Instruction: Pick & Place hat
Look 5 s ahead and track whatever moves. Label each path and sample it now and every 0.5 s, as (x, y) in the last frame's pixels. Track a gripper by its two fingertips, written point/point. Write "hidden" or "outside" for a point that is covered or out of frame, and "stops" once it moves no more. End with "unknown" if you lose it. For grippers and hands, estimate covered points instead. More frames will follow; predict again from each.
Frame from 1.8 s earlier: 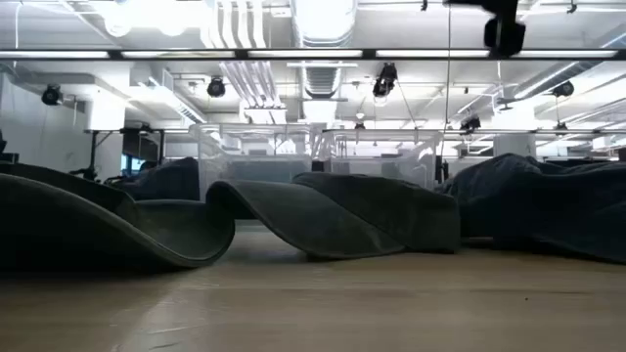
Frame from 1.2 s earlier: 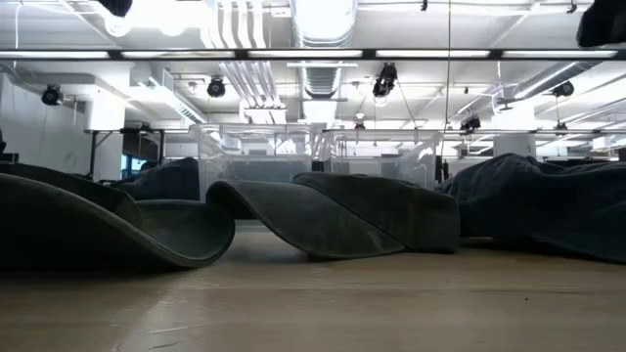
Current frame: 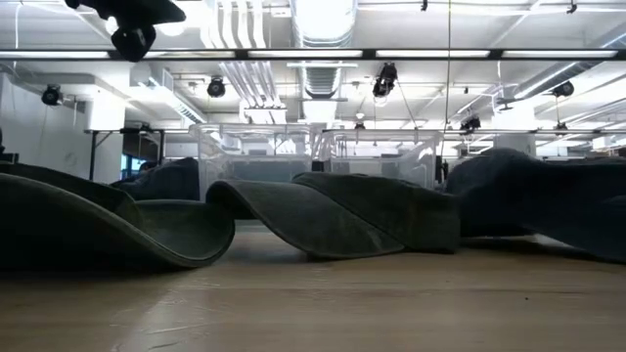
dark blue cap: (556, 203) (558, 210) (572, 161) (465, 60) (398, 0) (386, 5) (369, 17) (351, 29) (343, 42) (334, 49) (357, 57)
olive green cap: (344, 215) (338, 213) (338, 213) (315, 211) (301, 209) stops
robot's left gripper: (194, 32)/(194, 32) (206, 49)/(206, 49) (224, 20)/(224, 20) (231, 8)/(231, 8) (291, 26)/(291, 26) (342, 3)/(342, 3) outside (371, 51)/(371, 51) (320, 27)/(320, 27) (321, 67)/(321, 67) (318, 38)/(318, 38)
robot's right gripper: outside outside (598, 93)/(597, 92) outside outside outside outside outside outside outside (411, 15)/(412, 16)

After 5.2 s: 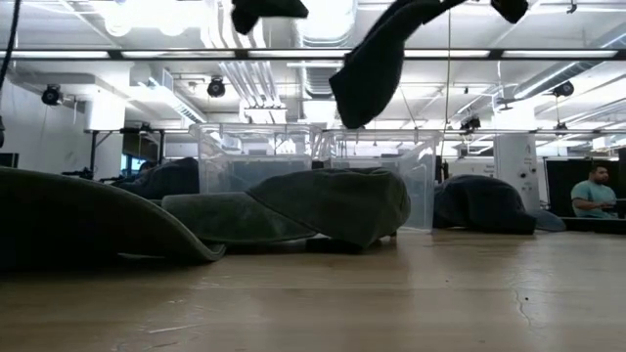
dark blue cap: (377, 61) (366, 88) (359, 114) (371, 137) (375, 148) (376, 151) (366, 169) (357, 172) (357, 172) (362, 171) (373, 164)
olive green cap: (301, 209) (301, 209) (301, 209) (301, 209) (302, 210) (306, 211) (315, 212) stops
robot's left gripper: (306, 12)/(306, 12) (282, 40)/(282, 40) (277, 42)/(277, 42) (277, 43)/(277, 43) (278, 42)/(278, 42) (278, 42)/(278, 42) (277, 43)/(277, 43) (263, 58)/(263, 58) (231, 72)/(231, 72) (237, 80)/(237, 80) (254, 69)/(254, 69)
robot's right gripper: (421, 24)/(422, 24) (420, 57)/(420, 57) (391, 87)/(392, 87) (409, 101)/(409, 101) (401, 108)/(417, 114) (385, 73)/(399, 80) (447, 101)/(464, 104) (387, 71)/(380, 68) (352, 102)/(338, 98) (372, 124)/(356, 121) (388, 138)/(387, 138)

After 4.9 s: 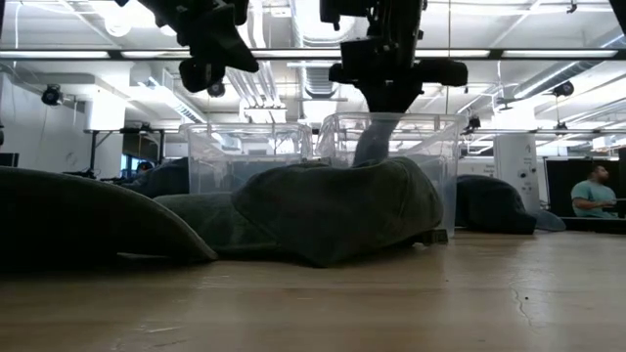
dark blue cap: (372, 168) (377, 147) (377, 147) (371, 152) (366, 157) (364, 159) (358, 157) (348, 153) (354, 153) (383, 155) (392, 155)
clear plastic bin: (246, 175) (241, 175) (239, 175) (235, 175) (230, 175) (229, 175) (227, 175) stops
clear plastic bin: (389, 176) (369, 176) (373, 175) (367, 175) (361, 176) (359, 176) (354, 174) (347, 172) (353, 173) (380, 176) (390, 178)
robot's left gripper: (255, 69)/(255, 69) (256, 73)/(256, 73) (250, 85)/(250, 85) (246, 90)/(246, 90) (244, 91)/(244, 91) (249, 86)/(249, 86) (252, 86)/(252, 86) (260, 89)/(260, 89) (308, 127)/(308, 127) (398, 126)/(398, 126) (343, 95)/(343, 95)
robot's right gripper: (385, 137)/(381, 137) (388, 98)/(388, 98) (363, 94)/(363, 95) (324, 117)/(338, 126) (320, 117)/(342, 131) (353, 98)/(369, 107) (333, 118)/(339, 123) (330, 86)/(342, 98) (384, 72)/(396, 76) (426, 60)/(438, 63) (440, 51)/(453, 53)

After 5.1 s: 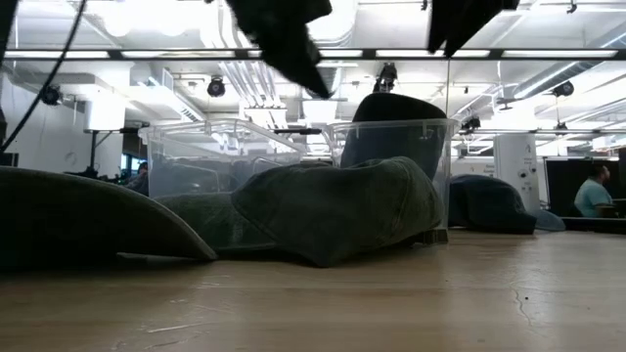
dark blue cap: (393, 155) (393, 155) (408, 160) (412, 173) (401, 181) (395, 185) (394, 187) stops
clear plastic bin: (391, 178) (391, 178) (410, 173) (411, 175) (403, 177) (399, 178) stops
robot's left gripper: (323, 99)/(323, 99) (313, 132)/(313, 132) (335, 133)/(335, 133) (330, 123)/(330, 123) (329, 124)/(329, 124) (329, 128)/(329, 128) (321, 128)/(321, 128) (320, 119)/(320, 119) (309, 129)/(309, 129) stops
robot's right gripper: (428, 57)/(442, 60) (396, 107)/(407, 111) (379, 114)/(387, 117) (443, 75)/(453, 77) (469, 132)/(483, 135) (443, 119)/(453, 122) (548, 122)/(563, 122) (524, 157)/(540, 157) (522, 187)/(535, 186) (543, 214)/(559, 212) (451, 183)/(463, 185)

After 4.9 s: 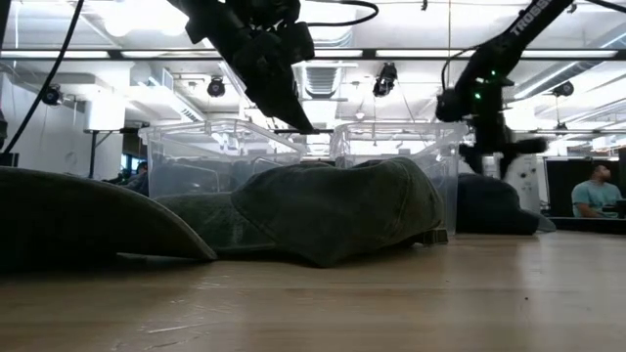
dark blue cap: (490, 206) (490, 206) (490, 206) (490, 206) (489, 207) (481, 198) (464, 174) (467, 94) (442, 36) (391, 42) (380, 64)
clear plastic bin: (397, 179) (397, 179) (397, 179) (397, 179) (391, 179) (377, 179) (352, 180) (342, 180) stops
robot's left gripper: (308, 131)/(308, 131) (303, 136)/(303, 136) (302, 136)/(302, 136) (303, 136)/(303, 136) (303, 136)/(303, 136) (302, 136)/(302, 136) (301, 137)/(301, 137) (324, 108)/(324, 108) (371, 31)/(371, 31) outside outside
robot's right gripper: (480, 190)/(494, 191) (469, 186)/(480, 186) (459, 175)/(464, 176) (464, 168)/(470, 169) (454, 172)/(474, 175) (455, 195)/(471, 197) (461, 178)/(462, 178) (472, 53)/(472, 53) outside outside (390, 20)/(397, 40)

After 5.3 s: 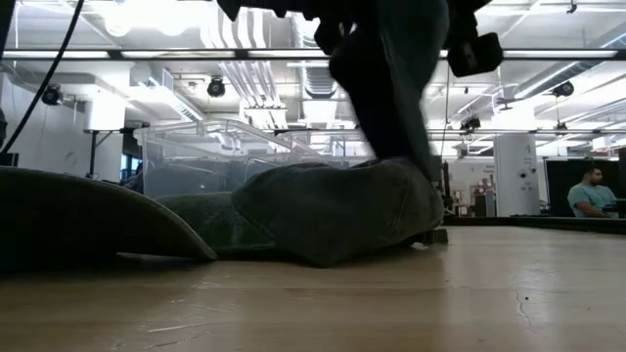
dark blue cap: (391, 78) (409, 101) (469, 117) (554, 129) (597, 217) (597, 217) (597, 217) (597, 217) (590, 193) (554, 146) (413, 72)
robot's left gripper: outside (398, 1)/(398, 1) outside outside (528, 32)/(528, 32) (432, 120)/(432, 120) (363, 97)/(363, 97) (333, 62)/(333, 62) (322, 74)/(322, 74) (310, 30)/(310, 30) outside
robot's right gripper: (396, 18)/(406, 42) (419, 8)/(428, 33) (483, 4)/(495, 26) outside outside outside (577, 172)/(575, 178) (597, 187)/(586, 207) (609, 224)/(603, 238) (531, 123)/(531, 123) (455, 57)/(455, 57)

